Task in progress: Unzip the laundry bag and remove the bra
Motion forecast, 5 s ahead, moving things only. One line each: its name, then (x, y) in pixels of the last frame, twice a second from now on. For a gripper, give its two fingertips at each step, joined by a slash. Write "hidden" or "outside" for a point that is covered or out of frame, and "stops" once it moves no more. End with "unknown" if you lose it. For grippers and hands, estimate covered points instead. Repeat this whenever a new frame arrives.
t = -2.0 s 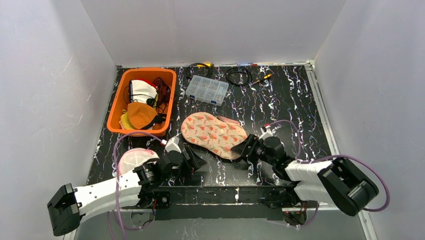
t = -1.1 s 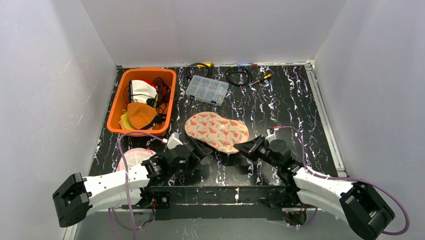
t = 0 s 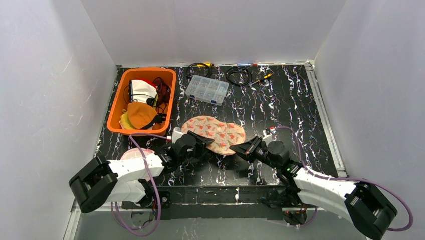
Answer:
peach floral laundry bag: (213, 135) (213, 134) (212, 134) (210, 132) (209, 131) (208, 128) (208, 124) (210, 123) (211, 123) (214, 122) (214, 121)
robot's left gripper: (210, 146)/(213, 140) (212, 142)/(212, 141) (205, 134)/(206, 133) (196, 135)/(198, 134) (197, 132)/(198, 131) (194, 130)/(195, 129) (195, 125)/(196, 124) (196, 125)/(197, 124) stops
robot's right gripper: (230, 147)/(230, 147) (228, 144)/(234, 151) (241, 147)/(251, 150) (228, 152)/(240, 149) (216, 149)/(225, 144) (212, 148)/(220, 143) (212, 148)/(219, 143) (211, 144)/(218, 140) (210, 142)/(218, 138) (210, 140)/(217, 135) (211, 137)/(216, 133)

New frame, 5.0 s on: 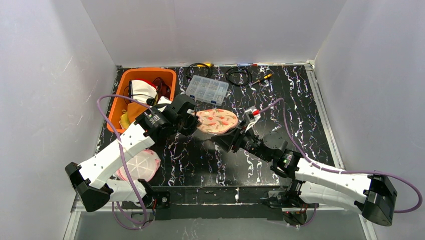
peach floral laundry bag: (214, 121) (213, 121) (213, 121) (212, 122) (212, 122) (212, 121) (212, 123) (217, 126) (225, 135) (221, 137) (216, 138)
robot's left gripper: (199, 124)/(200, 123) (198, 124)/(199, 123) (197, 125)/(198, 123) (197, 125)/(198, 123) (197, 125)/(198, 123) (196, 125)/(197, 123) (197, 126)/(197, 124) (203, 127)/(204, 126) (219, 139)/(221, 139) (206, 155)/(222, 150) (207, 168)/(220, 157)
robot's right gripper: (211, 137)/(216, 133) (213, 135)/(215, 134) (214, 135)/(214, 135) (213, 138)/(217, 134) (212, 136)/(215, 134) (212, 134)/(213, 134) (217, 136)/(217, 136) (225, 144)/(225, 144) (235, 159)/(235, 159) (233, 164)/(233, 164) (225, 167)/(225, 167)

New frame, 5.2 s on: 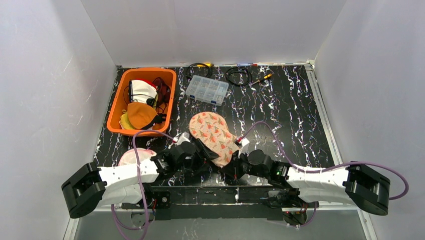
peach floral laundry bag: (214, 138) (213, 139) (214, 140) (218, 140) (225, 138) (231, 136) (227, 137) (226, 138) (228, 139) (227, 139) (232, 138)
robot's left gripper: (209, 164)/(218, 155) (210, 161)/(211, 159) (210, 160)/(211, 159) (209, 159)/(210, 158) (213, 150)/(214, 150) (200, 154)/(215, 147) (201, 169)/(214, 159) (208, 162)/(213, 157) (210, 158)/(211, 157) (208, 157)/(209, 156) (212, 149)/(213, 148)
robot's right gripper: (221, 169)/(221, 169) (219, 170)/(219, 170) (225, 168)/(225, 168) (233, 168)/(233, 168) (233, 171)/(233, 171) (226, 169)/(226, 169) (216, 169)/(216, 169) (214, 170)/(214, 170) (218, 168)/(218, 168) (229, 167)/(229, 167) (231, 168)/(231, 168)

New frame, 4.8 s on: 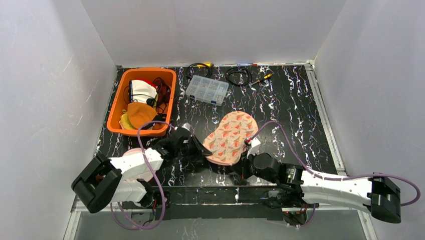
peach floral laundry bag: (231, 138) (233, 139) (233, 140) (231, 141) (231, 141) (232, 141) (236, 143) (238, 144) (236, 146) (234, 147) (231, 148)
robot's left gripper: (210, 153)/(211, 153) (206, 150)/(216, 144) (199, 164)/(211, 156) (203, 163)/(211, 156) (204, 157)/(205, 156) (205, 157)/(206, 156) (206, 155)/(206, 154) (207, 149)/(208, 148) (197, 167)/(209, 158) (204, 165)/(212, 157) (208, 158)/(209, 156)
robot's right gripper: (231, 167)/(231, 167) (228, 169)/(228, 169) (215, 167)/(215, 167) (213, 168)/(213, 168) (213, 167)/(213, 167) (219, 166)/(219, 166) (229, 166)/(229, 166) (229, 167)/(229, 167) (225, 169)/(225, 169) (216, 168)/(216, 168) (215, 168)/(215, 168)

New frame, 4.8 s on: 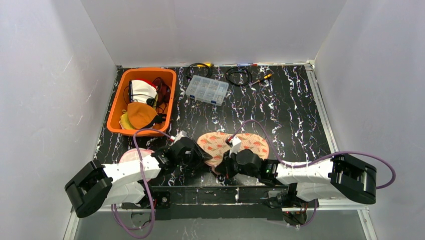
peach floral laundry bag: (232, 149) (230, 148) (228, 148) (227, 149) (226, 151) (224, 151) (223, 151) (222, 151) (219, 149) (216, 146) (212, 144)
robot's left gripper: (207, 160)/(211, 157) (205, 157)/(206, 157) (203, 156)/(204, 155) (200, 154)/(202, 152) (193, 162)/(204, 152) (203, 169)/(215, 159) (206, 161)/(211, 157) (206, 157)/(207, 157) (197, 154)/(198, 153) (195, 152)/(205, 145) (203, 171)/(216, 164)
robot's right gripper: (215, 168)/(215, 168) (216, 168)/(216, 168) (224, 165)/(224, 165) (229, 165)/(229, 165) (227, 167)/(227, 167) (220, 170)/(220, 170) (219, 169)/(219, 169) (222, 169)/(222, 169) (228, 168)/(228, 168) (234, 170)/(234, 170) (227, 173)/(227, 173)

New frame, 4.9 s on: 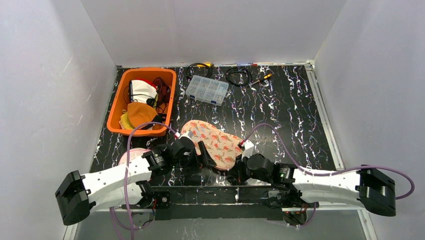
peach floral laundry bag: (212, 144) (209, 142) (209, 142) (210, 141) (216, 139) (217, 139) (213, 137) (212, 137) (215, 138) (218, 138) (220, 138)
robot's left gripper: (201, 170)/(215, 164) (209, 169)/(222, 162) (209, 164)/(214, 161) (208, 160)/(209, 160) (209, 155)/(210, 154) (198, 159)/(212, 153) (203, 172)/(217, 165) (206, 166)/(215, 160) (208, 161)/(209, 161) (207, 157)/(207, 156) (204, 154)/(206, 153)
robot's right gripper: (228, 172)/(228, 172) (221, 171)/(221, 171) (220, 171)/(220, 171) (225, 170)/(225, 170) (234, 168)/(234, 168) (232, 171)/(232, 171) (222, 171)/(222, 171) (218, 171)/(218, 171) (220, 171)/(220, 171) (230, 169)/(230, 169) (232, 169)/(232, 169)

